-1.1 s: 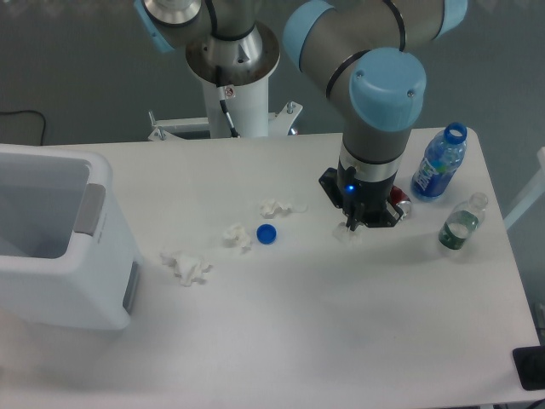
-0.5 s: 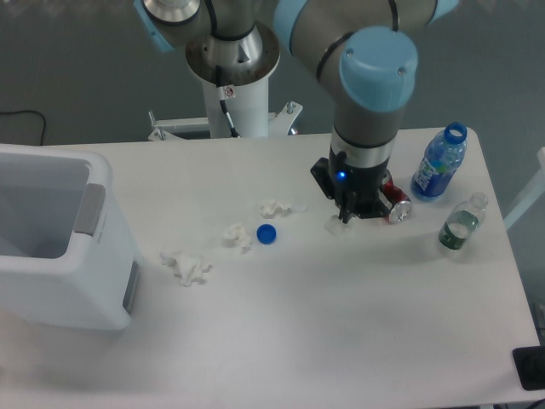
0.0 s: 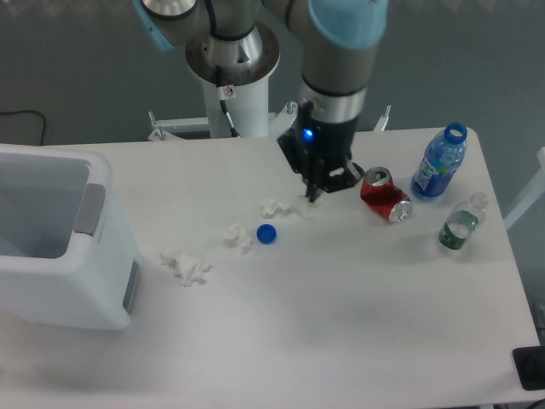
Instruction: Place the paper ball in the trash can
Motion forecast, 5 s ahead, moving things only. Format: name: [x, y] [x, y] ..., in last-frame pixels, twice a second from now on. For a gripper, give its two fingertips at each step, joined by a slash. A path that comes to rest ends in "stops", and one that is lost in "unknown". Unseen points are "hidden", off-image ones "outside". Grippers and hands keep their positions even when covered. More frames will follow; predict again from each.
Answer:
white crumpled paper ball: [303, 207] [234, 195] [121, 173] [44, 173] [13, 187] hidden hidden hidden hidden hidden hidden
gripper: [312, 196]/[311, 195] [246, 182]/[245, 181] [125, 165]/[123, 164] [53, 159]/[51, 157] [18, 178]/[14, 173] [24, 193]/[4, 167] [67, 202]/[32, 167] [231, 216]/[172, 192] [321, 222]/[265, 202] [380, 226]/[328, 209] [405, 247]/[357, 228]

